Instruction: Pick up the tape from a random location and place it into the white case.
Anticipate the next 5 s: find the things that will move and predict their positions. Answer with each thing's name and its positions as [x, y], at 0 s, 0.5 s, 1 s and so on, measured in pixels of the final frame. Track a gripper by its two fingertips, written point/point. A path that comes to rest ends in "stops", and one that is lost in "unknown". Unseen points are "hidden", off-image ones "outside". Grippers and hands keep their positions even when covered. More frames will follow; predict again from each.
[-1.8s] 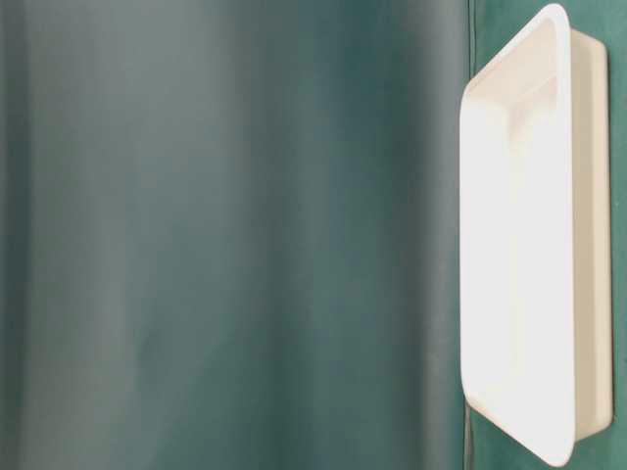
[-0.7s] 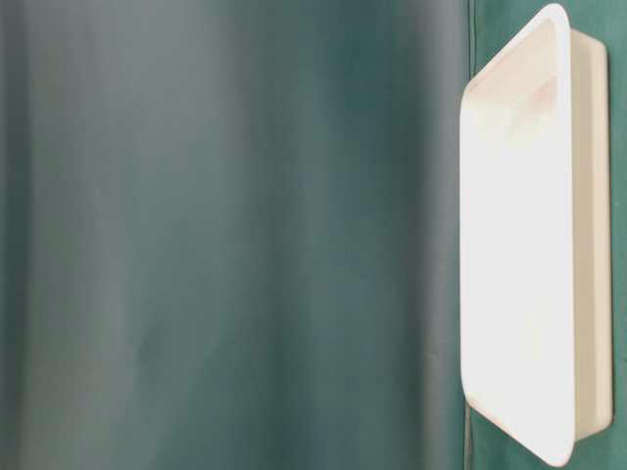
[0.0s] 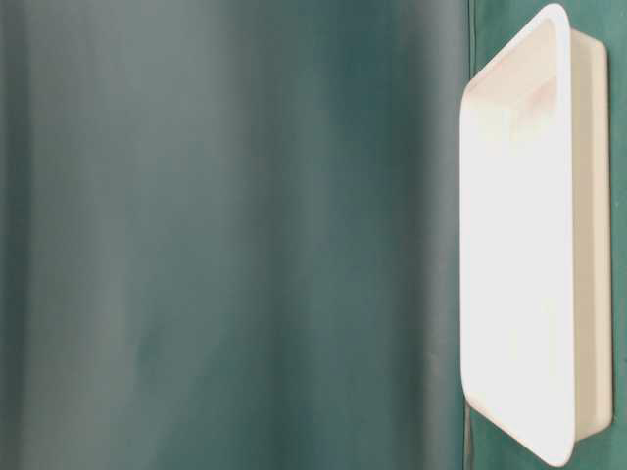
left gripper: outside outside outside outside [191, 255]/[215, 239] [332, 286]/[322, 262] [381, 283]/[370, 264] [384, 283]/[374, 263] [382, 283]/[371, 263] [390, 284]/[379, 264] [511, 297]/[499, 279]

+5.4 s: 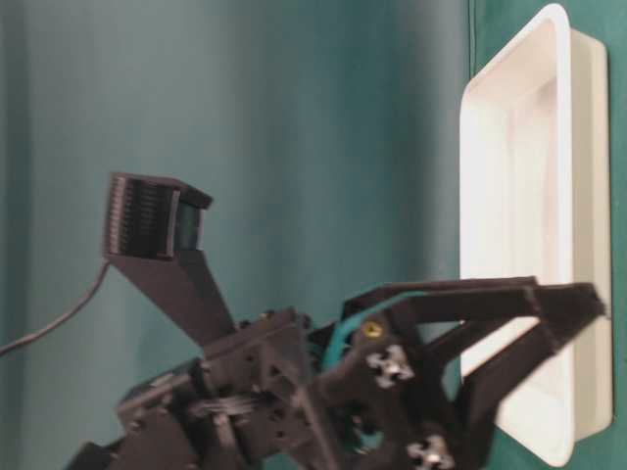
blue tape roll: hidden hidden hidden hidden hidden hidden [485, 290] [279, 313] [190, 333] stops
left gripper: [601, 306]/[589, 291] outside outside outside outside outside [426, 302]/[419, 285] [293, 326]/[288, 313] [193, 349]/[190, 337] stops

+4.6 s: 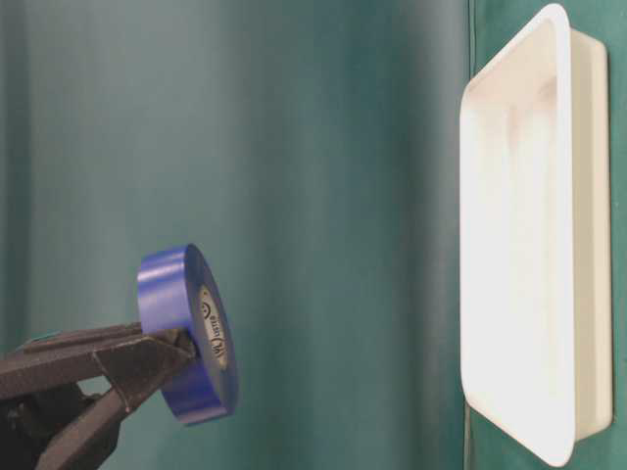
blue tape roll: [187, 335] [188, 335] [192, 335] [219, 332] [250, 317] [262, 278] [274, 240] [288, 211] [288, 215] [290, 217] [328, 231]
left gripper: [189, 351]/[186, 339] [190, 351]/[187, 339] [194, 349]/[192, 338] [225, 337]/[221, 328] [260, 309]/[256, 303] [272, 267]/[268, 263] [285, 225]/[281, 222] [301, 197]/[297, 194] [301, 200]/[297, 197] [303, 202]/[299, 199] [343, 216]/[338, 214]

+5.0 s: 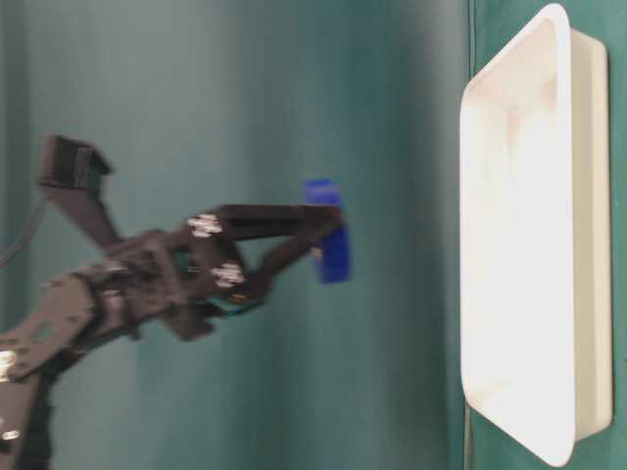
blue tape roll: [327, 231] [448, 240] [501, 245] [508, 245] [531, 247] [536, 248] stops
left gripper: [342, 216]/[337, 213] [471, 226]/[466, 223] [528, 231]/[521, 228] [536, 231]/[529, 228] [550, 234]/[527, 229] [492, 234]/[475, 229] [418, 236]/[408, 232] [423, 233]/[415, 226] [389, 268]/[381, 259] [282, 373]/[274, 363] [221, 446]/[215, 437]

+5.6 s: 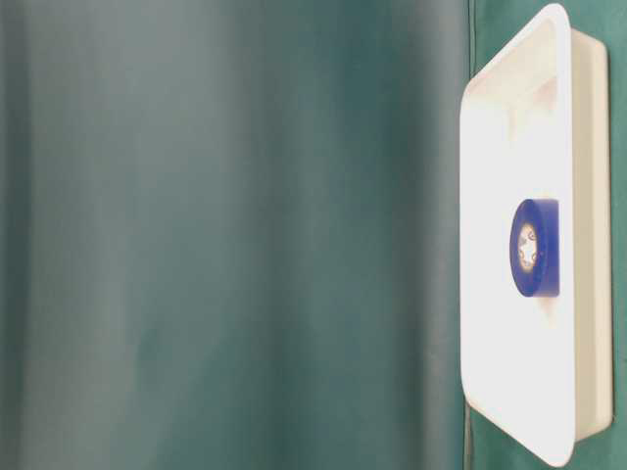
right gripper: outside outside outside outside outside outside outside outside [433, 222]/[359, 335] [555, 378]/[456, 432] [591, 321]/[538, 383]

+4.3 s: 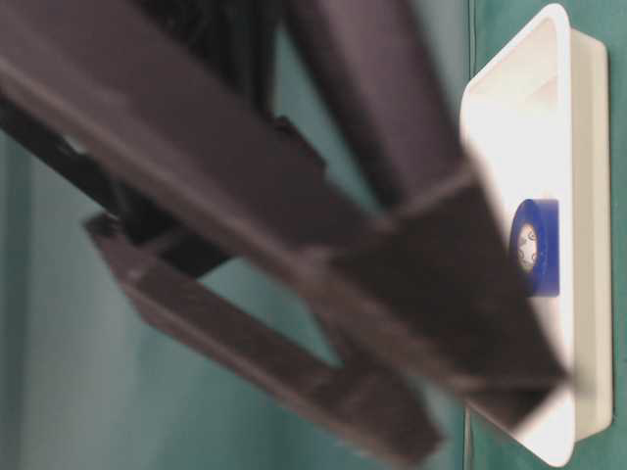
right gripper: [541, 399]/[424, 450] [577, 343]/[506, 402] [613, 286]/[589, 353] [625, 268]/[622, 336] [625, 275]/[624, 339] [625, 281]/[625, 342] outside outside outside outside outside

